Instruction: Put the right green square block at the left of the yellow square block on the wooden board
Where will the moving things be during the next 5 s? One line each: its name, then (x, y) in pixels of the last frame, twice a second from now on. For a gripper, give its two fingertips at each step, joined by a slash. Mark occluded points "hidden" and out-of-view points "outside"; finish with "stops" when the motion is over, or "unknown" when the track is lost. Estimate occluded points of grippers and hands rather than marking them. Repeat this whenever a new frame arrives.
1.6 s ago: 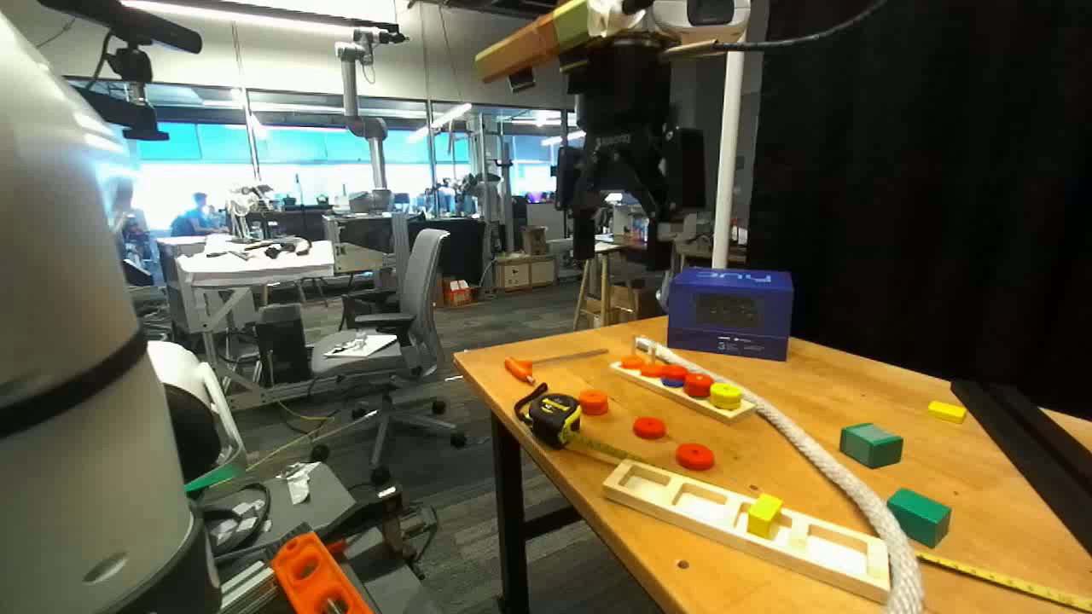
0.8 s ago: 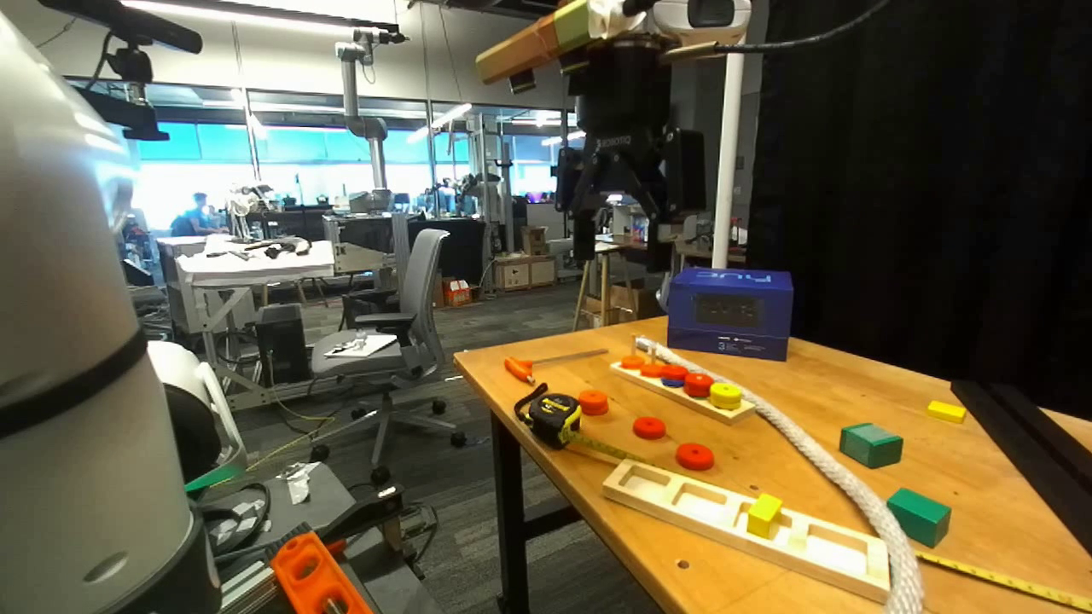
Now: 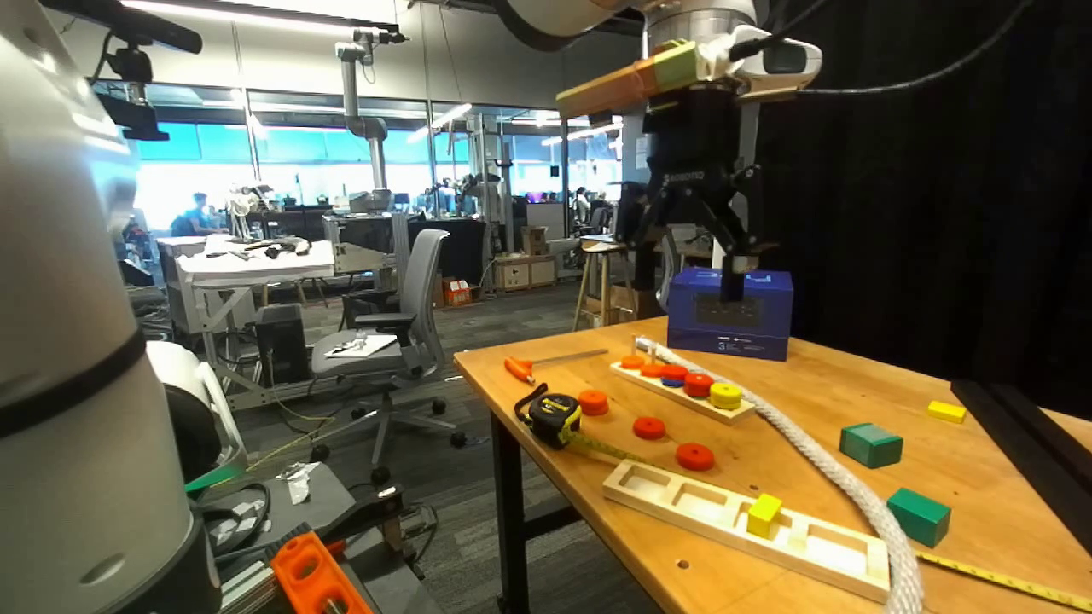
green square block: (918, 517) (918, 517) (918, 517) (918, 517) (918, 517) (918, 517) (918, 517) (918, 517) (918, 517) (918, 517) (942, 526)
gripper: (729, 300)/(648, 290) (846, 358)/(738, 334) (908, 406)/(784, 370) (943, 455)/(813, 408) (980, 500)/(847, 442) (993, 522)/(865, 463) (1025, 544)/(890, 478) (1031, 552)/(894, 483) (1019, 557)/(884, 486) (995, 560)/(885, 499) (977, 552)/(918, 520)

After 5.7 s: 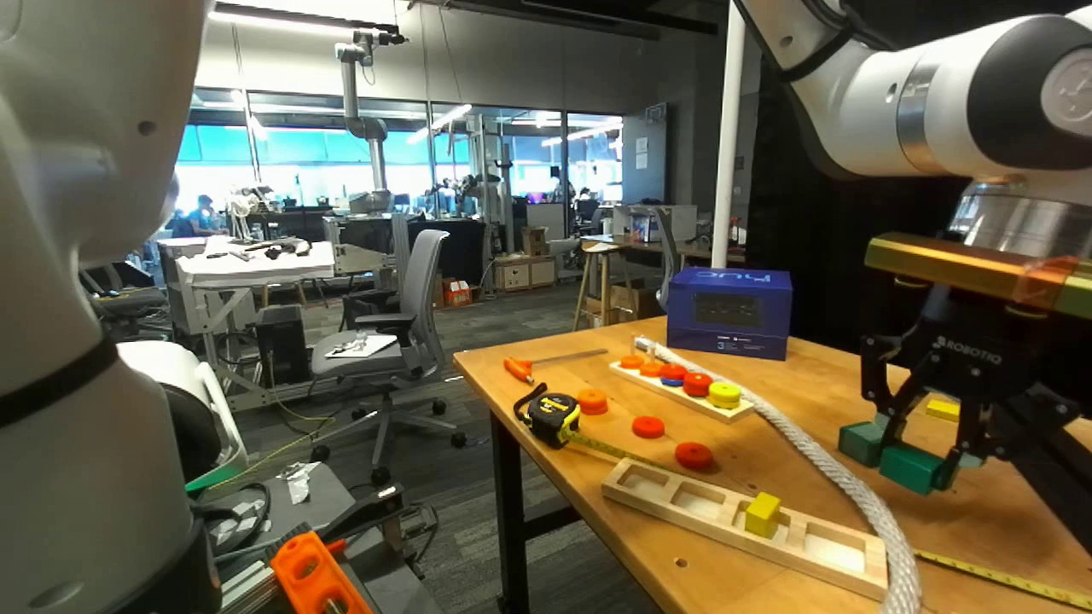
green square block: (911, 467) (834, 416) (758, 374) (689, 392) (685, 419) (695, 445) (704, 464) (707, 472) (710, 481) stops
gripper: (941, 490)/(889, 463) (873, 409)/(829, 390) (781, 389)/(743, 370) (711, 410)/(676, 388) (711, 439)/(673, 413) (714, 465)/(673, 439) (733, 487)/(691, 463) (737, 496)/(695, 473) (730, 497)/(689, 475) stops

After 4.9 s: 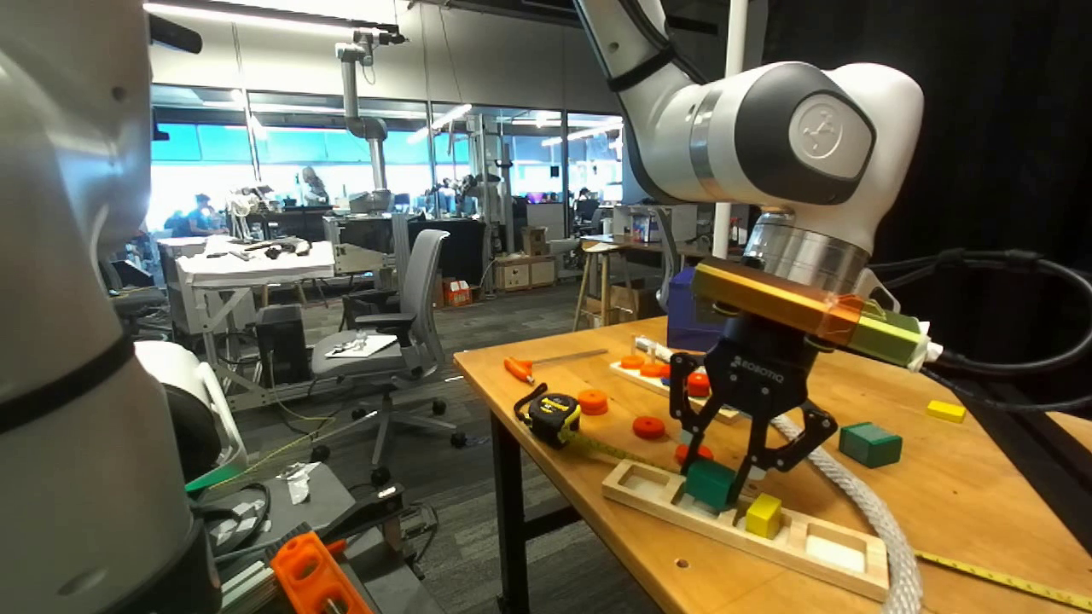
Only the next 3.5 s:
gripper: (730, 497)/(689, 475) (748, 508)/(663, 462) (750, 495)/(656, 446) (731, 377)/(644, 350) (714, 209)/(637, 212) (682, 79)/(625, 105) (632, 59)/(580, 95) (608, 93)/(541, 121)

